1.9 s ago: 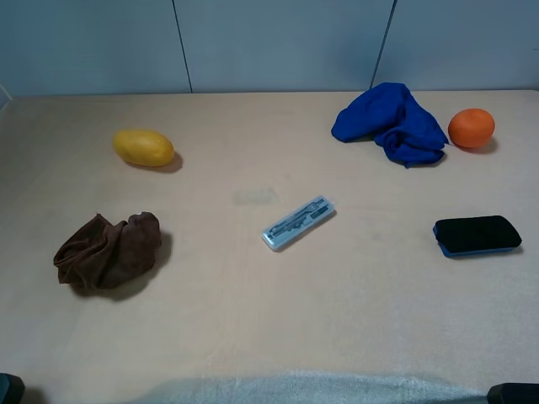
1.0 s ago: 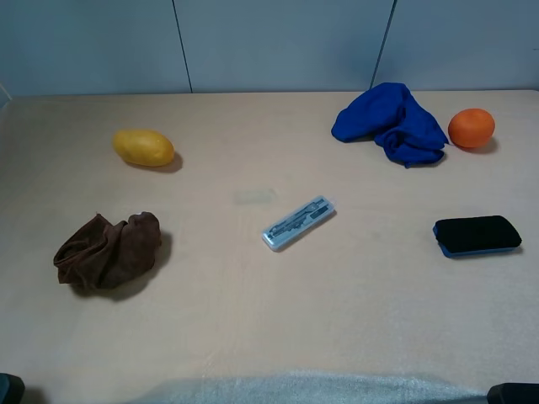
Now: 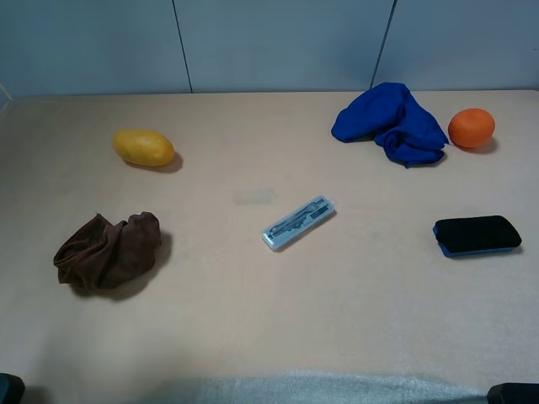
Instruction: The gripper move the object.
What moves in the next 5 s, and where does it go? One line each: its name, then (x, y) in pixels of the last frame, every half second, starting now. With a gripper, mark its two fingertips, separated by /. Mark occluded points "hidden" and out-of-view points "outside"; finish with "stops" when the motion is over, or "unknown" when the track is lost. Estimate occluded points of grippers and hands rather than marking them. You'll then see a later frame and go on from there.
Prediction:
black robot gripper: outside outside outside (59, 121)/(57, 114) (83, 127)/(69, 73) (111, 142)/(93, 88) (128, 149)/(115, 101) (134, 159)/(122, 113) (141, 169)/(129, 124) (143, 170)/(133, 132) (142, 167)/(135, 135)

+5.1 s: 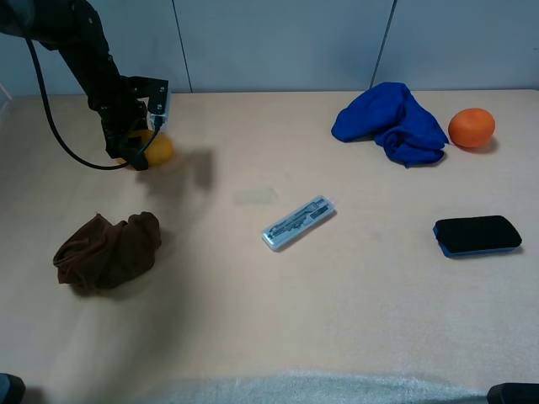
yellow mango: (145, 148) (146, 136) (148, 121) (152, 107) (193, 125) (233, 144) (275, 154) (303, 162) (323, 193) (328, 220) (323, 236)
black robot gripper: (142, 167)/(135, 135) (143, 154)/(135, 123) (152, 141)/(139, 106) (162, 129)/(145, 91) (209, 144)/(183, 111) (257, 160)/(221, 131) (302, 168)/(259, 141) (331, 177)/(282, 151) (350, 209)/(301, 181) (353, 237)/(307, 207) (346, 254)/(302, 223)

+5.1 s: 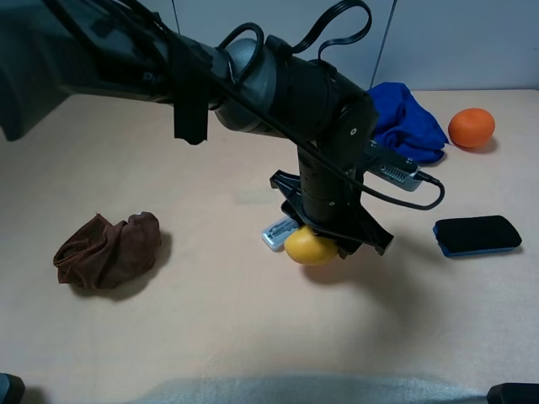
black robot gripper: (344, 257)/(302, 226) (342, 264)/(302, 232) (345, 267)/(301, 233) (353, 271)/(295, 232) (353, 263)/(291, 222) (342, 238)/(276, 191) (321, 196)/(253, 143) (247, 161)/(196, 109) (153, 139)/(127, 90) (40, 155)/(8, 105) outside

